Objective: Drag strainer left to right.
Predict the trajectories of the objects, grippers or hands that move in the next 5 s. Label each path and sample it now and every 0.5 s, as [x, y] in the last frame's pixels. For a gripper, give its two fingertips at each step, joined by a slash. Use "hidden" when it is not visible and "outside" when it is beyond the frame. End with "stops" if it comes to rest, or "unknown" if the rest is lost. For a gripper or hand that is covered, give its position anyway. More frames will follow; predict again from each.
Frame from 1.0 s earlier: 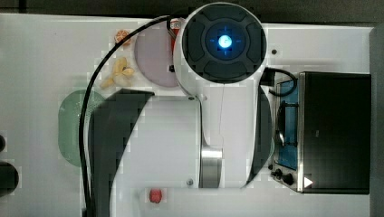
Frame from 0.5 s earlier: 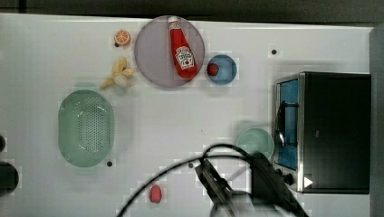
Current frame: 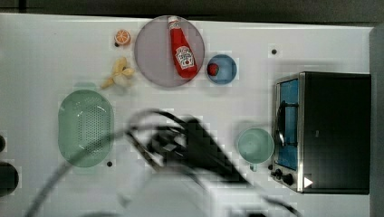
green oval strainer: [86, 128] [86, 128] [86, 128] [86, 128] [87, 127] [90, 126] [96, 126] [115, 127] [140, 126] [170, 126] [203, 130]
gripper: [198, 175]/[166, 137] [105, 158]/[85, 130] [72, 152]/[63, 124] [84, 144]/[81, 119] [99, 143]/[98, 119] [110, 136]/[110, 112] [115, 138]/[115, 114] [132, 144]/[133, 120] [157, 138]/[160, 113] [186, 138]/[188, 114] [217, 141]/[219, 117]

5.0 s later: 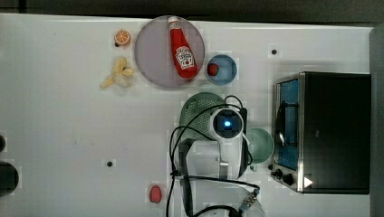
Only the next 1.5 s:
green oval strainer: [206, 130] [214, 129] stops
gripper: [218, 141]/[221, 117] [227, 141]/[230, 117] [220, 147]/[216, 122] [211, 139]/[198, 109]

